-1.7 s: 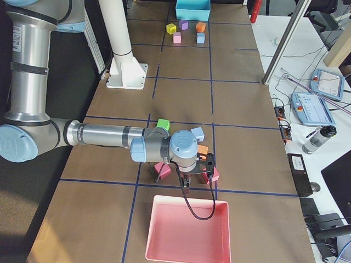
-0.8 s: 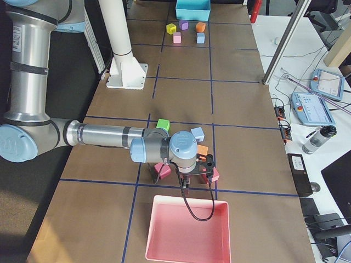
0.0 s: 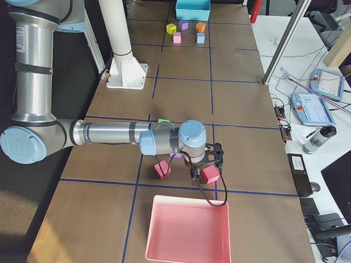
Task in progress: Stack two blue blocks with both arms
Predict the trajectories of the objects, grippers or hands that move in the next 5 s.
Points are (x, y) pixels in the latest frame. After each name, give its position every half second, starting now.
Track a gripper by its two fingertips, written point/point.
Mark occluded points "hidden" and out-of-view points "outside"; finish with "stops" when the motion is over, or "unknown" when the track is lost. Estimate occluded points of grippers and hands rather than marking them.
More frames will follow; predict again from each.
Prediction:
light blue block: hidden hidden (197, 135) (197, 135) (197, 135) (197, 135) (197, 135) (197, 134) (198, 131) (199, 111) (200, 90)
robot's right gripper: (195, 161)/(195, 181) (202, 145)/(206, 163) (200, 127)/(204, 143) (199, 121)/(202, 135) (198, 119)/(202, 131) (199, 123)/(204, 135) (197, 126)/(201, 137) (195, 129)/(199, 141) (196, 129)/(199, 136) (202, 107)/(205, 113) (201, 81)/(201, 87)

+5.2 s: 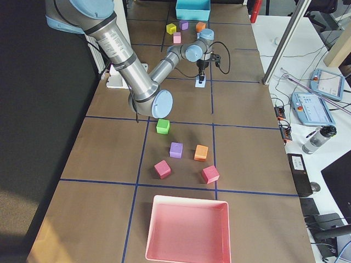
light blue block: (200, 82) (198, 80) (195, 77) (194, 75) (194, 75) (194, 75) (194, 75) (194, 75) (194, 75) (194, 75) hidden
robot's left gripper: outside outside outside outside outside outside outside (202, 6)/(200, 11) (200, 18)/(200, 24) (199, 29)/(199, 35) (199, 34)/(199, 40)
robot's right gripper: (199, 76)/(199, 81) (194, 72)/(194, 76) (193, 73)/(193, 77) (193, 73)/(193, 78) (194, 70)/(194, 77) (197, 64)/(196, 72) (202, 59)/(202, 68) (211, 73)/(213, 84) (216, 87)/(220, 99) (217, 99)/(222, 111) (217, 103)/(223, 116)

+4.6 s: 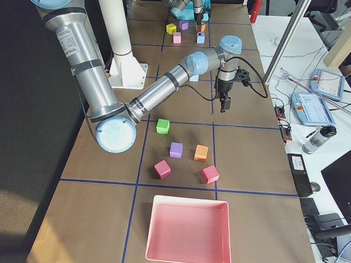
light blue block: (201, 38) (200, 38) (200, 37) (201, 39) (203, 42) (204, 46) (201, 53) (198, 61) (197, 64) stops
robot's left gripper: (199, 31)/(199, 36) (199, 35)/(199, 40) (199, 37)/(199, 40) (200, 34)/(200, 38) (203, 36)/(203, 40) (202, 45)/(203, 49) (198, 54)/(199, 58) (196, 60)/(196, 64) (195, 63)/(195, 67) (194, 65)/(194, 70) (194, 66)/(194, 70)
robot's right gripper: (217, 100)/(223, 113) (217, 103)/(222, 116) (215, 107)/(220, 120) (206, 124)/(210, 140) (188, 150)/(191, 168) (183, 160)/(185, 178) stops

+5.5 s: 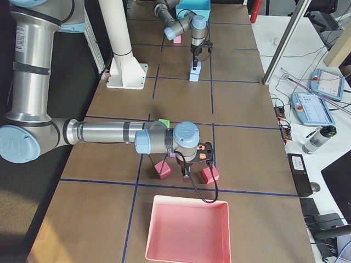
robot's left gripper: (194, 65)/(194, 70) (195, 63)/(194, 70) (195, 55)/(195, 63) (199, 36)/(199, 43) (208, 13)/(205, 19) outside/(204, 1) outside outside stops

